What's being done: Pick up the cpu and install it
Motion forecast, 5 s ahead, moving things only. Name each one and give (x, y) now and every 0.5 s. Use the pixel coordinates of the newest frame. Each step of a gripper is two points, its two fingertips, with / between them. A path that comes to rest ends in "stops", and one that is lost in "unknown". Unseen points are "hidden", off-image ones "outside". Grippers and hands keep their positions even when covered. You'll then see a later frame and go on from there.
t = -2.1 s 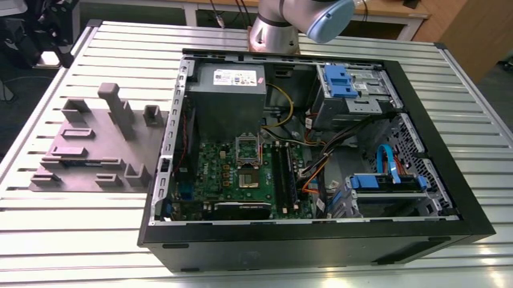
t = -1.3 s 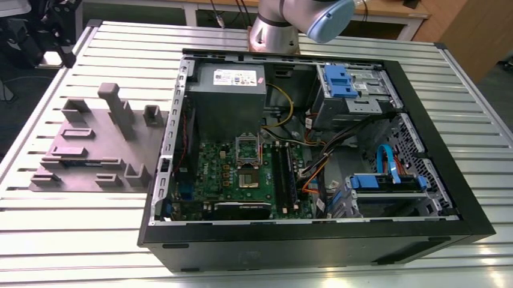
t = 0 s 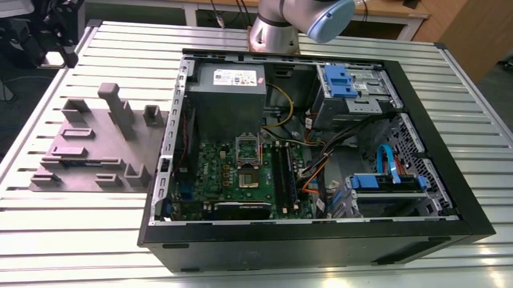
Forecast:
silver square CPU chip: (54, 59) (55, 59) (56, 59) (57, 59) (59, 59) (60, 59) (62, 59) (63, 59) (65, 59) stops
gripper: (72, 67)/(44, 66) (73, 67)/(46, 66) (74, 67)/(46, 66) (74, 67)/(46, 66) (75, 67)/(47, 66) (78, 67)/(51, 66) (80, 68)/(53, 66) (81, 68)/(53, 66) (82, 68)/(55, 66) stops

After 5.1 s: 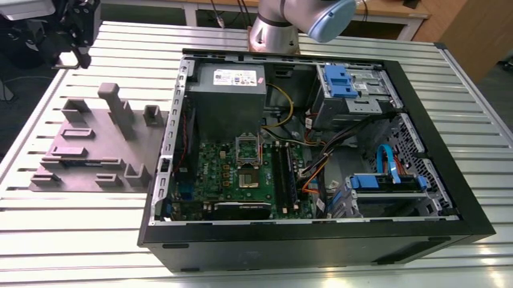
silver square CPU chip: (67, 59) (69, 59) (71, 59) (73, 59) (74, 59) (76, 59) (77, 59) (78, 59) stops
gripper: (86, 68)/(58, 66) (86, 68)/(59, 66) (88, 68)/(61, 66) (90, 68)/(63, 66) (92, 68)/(64, 66) (94, 68)/(66, 66) (95, 68)/(67, 66) (96, 68)/(68, 66) stops

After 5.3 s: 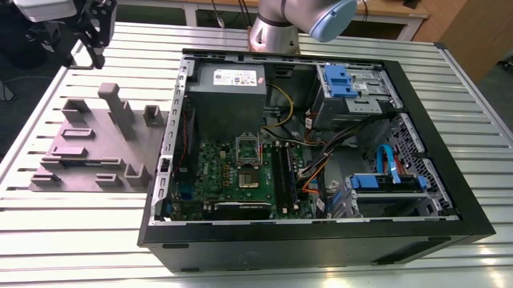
silver square CPU chip: (82, 59) (83, 59) (84, 60) (85, 60) (87, 60) (88, 60) (90, 60) (91, 60) stops
gripper: (99, 68)/(72, 66) (100, 68)/(73, 66) (102, 68)/(74, 67) (103, 68)/(76, 67) (105, 68)/(78, 67) (107, 68)/(79, 67) (108, 68)/(81, 67) (109, 68)/(82, 67) stops

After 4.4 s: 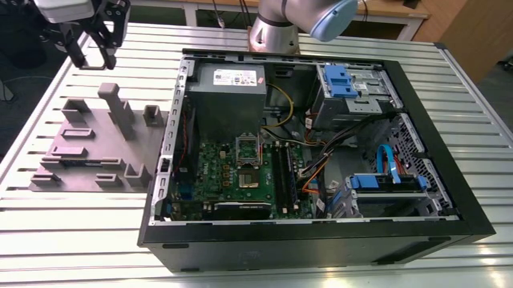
silver square CPU chip: (93, 60) (94, 60) (95, 60) (96, 60) (97, 60) (99, 60) (100, 60) (102, 60) (103, 60) stops
gripper: (111, 68)/(84, 67) (112, 69)/(85, 67) (113, 69)/(86, 67) (114, 69)/(87, 67) (115, 69)/(88, 67) (116, 69)/(89, 67) (117, 69)/(91, 67) (119, 69)/(92, 67) (121, 69)/(94, 67) (123, 69)/(97, 67) (127, 69)/(100, 67)

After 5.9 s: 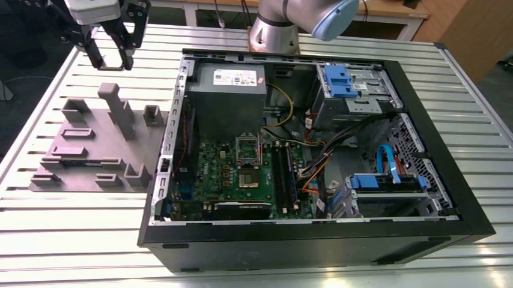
silver square CPU chip: (111, 60) (111, 60) (112, 60) (113, 60) (114, 60) (116, 60) (117, 60) (118, 60) (120, 60) (123, 60) (125, 61)
gripper: (128, 69)/(102, 67) (129, 69)/(103, 67) (130, 69)/(103, 67) (130, 69)/(104, 67) (131, 69)/(105, 67) (133, 69)/(106, 67) (134, 69)/(108, 68) (135, 69)/(109, 68) (137, 69)/(111, 68) (140, 69)/(114, 68) (143, 69)/(117, 68)

